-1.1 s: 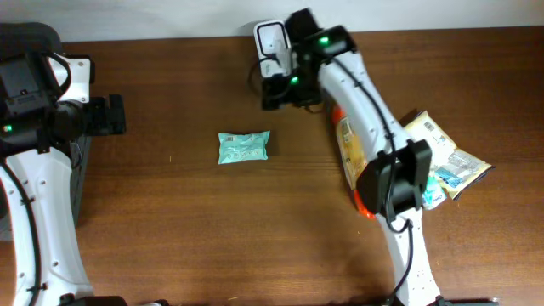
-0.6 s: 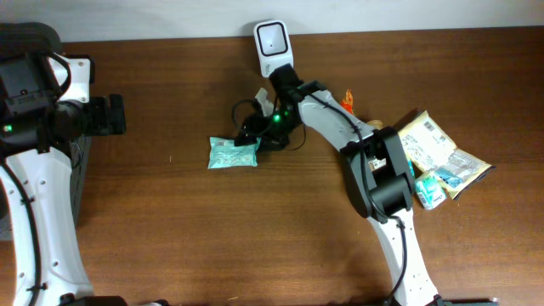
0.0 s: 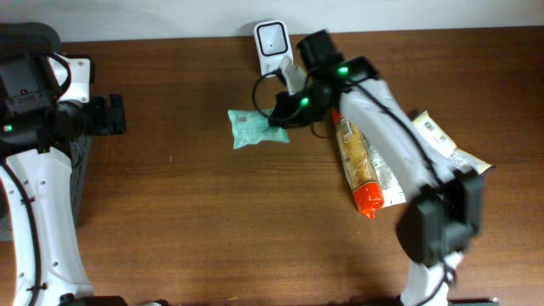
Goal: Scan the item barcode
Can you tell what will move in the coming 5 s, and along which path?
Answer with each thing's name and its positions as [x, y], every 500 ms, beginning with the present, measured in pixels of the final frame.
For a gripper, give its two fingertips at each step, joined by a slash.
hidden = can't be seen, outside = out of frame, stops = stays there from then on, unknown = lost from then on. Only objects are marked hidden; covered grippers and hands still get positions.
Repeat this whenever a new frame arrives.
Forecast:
teal wipes packet: [258, 128] [270, 91] [277, 34] [276, 29] [344, 76] [401, 140] [409, 151] stops
left gripper: [118, 98]/[119, 131] [118, 98]/[119, 131] [118, 98]/[119, 131] [118, 98]/[119, 131] [118, 98]/[119, 131] [118, 98]/[119, 131] [118, 98]/[119, 131] [118, 98]/[119, 131] [118, 98]/[119, 131] [118, 98]/[119, 131] [134, 131]/[135, 166]
right gripper: [272, 125]/[271, 117] [292, 94]/[289, 85] [280, 37]/[286, 30] [277, 31]/[284, 24] [344, 80]/[347, 71] [393, 137]/[396, 128] [387, 198]/[386, 161] [393, 175]/[433, 157] [381, 176]/[435, 169] [370, 188]/[419, 181] [370, 188]/[419, 180]

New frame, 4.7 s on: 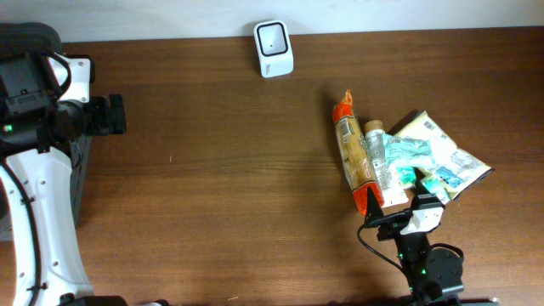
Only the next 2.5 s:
left gripper: [118, 98]/[119, 131] [144, 154]/[145, 189] [128, 178]/[184, 179] [135, 188]/[189, 191] stops

